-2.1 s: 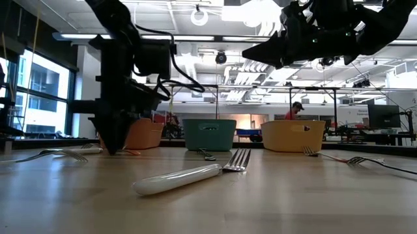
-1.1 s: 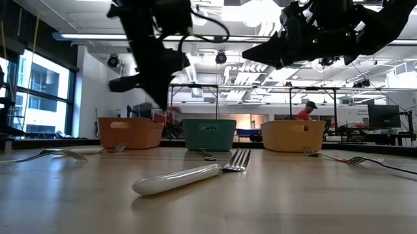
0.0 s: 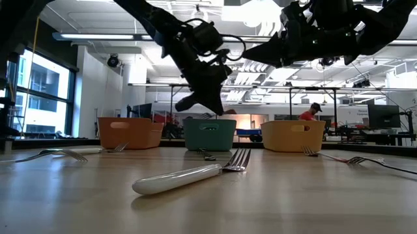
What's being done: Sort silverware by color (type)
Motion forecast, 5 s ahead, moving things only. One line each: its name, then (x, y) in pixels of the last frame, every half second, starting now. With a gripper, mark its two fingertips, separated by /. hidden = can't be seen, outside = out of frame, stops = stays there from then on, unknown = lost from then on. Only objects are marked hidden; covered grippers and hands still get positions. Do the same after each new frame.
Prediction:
black fork: (207, 155) (207, 155) (207, 155) (207, 155) (207, 155) (207, 155) (207, 155) (207, 155) (210, 154) (189, 153) (172, 153)
robot's left gripper: (222, 114)/(222, 114) (216, 120)/(216, 120) (215, 124)/(214, 124) (215, 112)/(214, 113) (195, 87)/(195, 87) (176, 72)/(176, 72) (161, 75)/(161, 75) (148, 79)/(148, 79) (141, 78)/(141, 78) (140, 75)/(140, 75) (134, 67)/(134, 67)
robot's right gripper: (242, 55)/(242, 55) (242, 54)/(242, 54) (242, 54)/(242, 54) (242, 55)/(242, 55) (242, 58)/(242, 58) (239, 69)/(240, 69) (214, 101)/(218, 103) (194, 137)/(207, 138) (198, 153)/(207, 154) (175, 146)/(175, 146) (157, 130)/(157, 130)

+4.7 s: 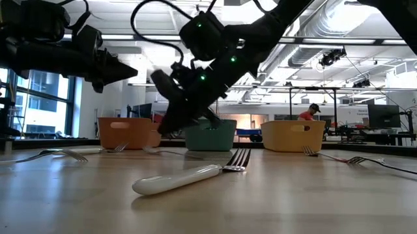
black fork: (173, 153) (172, 153) (170, 153) (169, 153) (169, 153) (169, 153) (167, 153) (161, 153) (159, 153) (158, 148) (149, 127)
robot's left gripper: (138, 73)/(138, 73) (131, 68)/(131, 68) stops
robot's right gripper: (158, 131)/(158, 131) (160, 134)/(164, 136) (161, 141)/(167, 143) (152, 109)/(162, 112) (158, 139)/(167, 139) (164, 154)/(169, 154) (162, 154)/(165, 154) (154, 152)/(162, 152) (146, 147)/(154, 148) (149, 153)/(149, 153) (140, 133)/(140, 133)

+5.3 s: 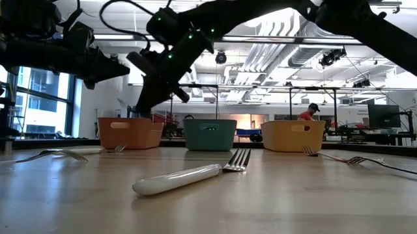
black fork: (143, 114) (141, 108) (140, 105) hidden hidden hidden hidden hidden hidden hidden hidden
copper-handled fork: (339, 157) (339, 157) (339, 157) (339, 157) (339, 157) (339, 157) (339, 157) (339, 157) (339, 157) (336, 157) (324, 157)
robot's left gripper: (130, 70)/(130, 70) (129, 65)/(129, 65) (129, 65)/(129, 65) (129, 66)/(129, 66) (129, 69)/(129, 69) (128, 70)/(128, 70) (128, 77)/(128, 77) (127, 92)/(127, 92) stops
robot's right gripper: (139, 109)/(139, 109) (137, 83)/(137, 83) (137, 107)/(137, 107) (136, 110)/(140, 113) (155, 84)/(155, 84) (196, 78)/(196, 78) (261, 85)/(261, 85) (305, 113)/(307, 114) (316, 124)/(326, 126) (318, 157)/(330, 158) (310, 153)/(312, 153)

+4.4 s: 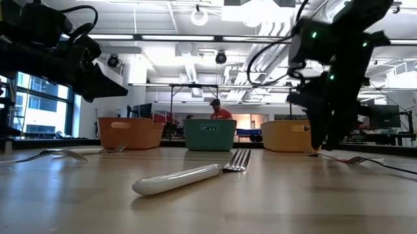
copper-handled fork: (339, 157) (326, 157) (313, 157) (311, 157) (311, 157) (311, 157) (301, 151) (265, 122) (235, 90) hidden hidden
robot's left gripper: (127, 92)/(127, 92) (127, 94)/(127, 94) (125, 99)/(125, 99) (124, 103)/(124, 103) (124, 101)/(124, 101) (124, 101)/(124, 101) (124, 102)/(124, 102) (124, 102)/(124, 102) (124, 103)/(124, 103) stops
robot's right gripper: (314, 149)/(326, 150) (318, 160)/(319, 160) (270, 102)/(271, 102) (303, 119)/(311, 121) (300, 142)/(307, 144) (299, 164)/(304, 163) (300, 164)/(300, 164) (264, 125)/(264, 125) (212, 92)/(212, 92) (204, 129)/(204, 129) (208, 120)/(212, 121)

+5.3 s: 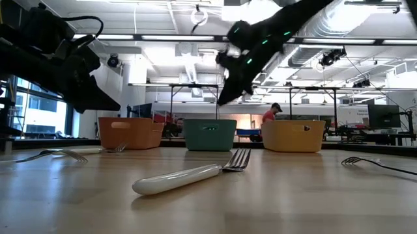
white-handled fork: (90, 151) (90, 151) (90, 151) (92, 151) (95, 151) (96, 152) (97, 153) (97, 153) (109, 139) (152, 87) (166, 63)
robot's left gripper: (120, 108)/(120, 108) (100, 122)/(100, 122) (99, 142)/(103, 141) (95, 157)/(97, 158) (133, 125)/(133, 125) (121, 128)/(121, 128) (122, 150)/(120, 152) (111, 158)/(111, 158) (133, 137)/(133, 137) (173, 65)/(173, 65) (178, 46)/(178, 46)
robot's right gripper: (217, 107)/(218, 107) (247, 87)/(247, 87) (246, 83)/(246, 83) (244, 78)/(245, 78) (238, 75)/(238, 76) (227, 79)/(228, 84) (227, 79)/(228, 84) (227, 82)/(229, 86) (229, 86)/(230, 90) (201, 74)/(203, 85) (158, 55)/(162, 66)

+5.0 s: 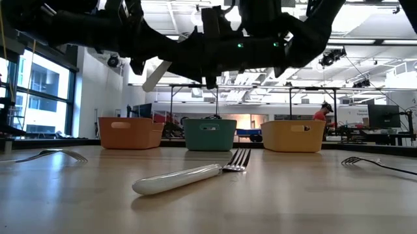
white-handled fork: (166, 63) (180, 65) (261, 77) (280, 106) hidden hidden hidden hidden hidden hidden hidden
copper-handled fork: (31, 157) (31, 157) (31, 157) (31, 157) (31, 157) (31, 157) (31, 157) (29, 157) (41, 150) (138, 109) (200, 96)
robot's left gripper: (178, 46)/(178, 46) (177, 42)/(176, 40) (163, 56)/(163, 53) (160, 63)/(159, 60) (156, 71)/(155, 68) (141, 89)/(139, 87) (75, 107)/(73, 103) (42, 156)/(44, 156) (53, 161)/(53, 162) (161, 108)/(161, 108) (210, 81)/(210, 81)
robot's right gripper: (158, 55)/(162, 66) (170, 68)/(171, 68) (254, 80)/(254, 80) (285, 120)/(286, 120) (286, 130)/(289, 130) (274, 93)/(275, 93) (254, 62)/(254, 62) stops

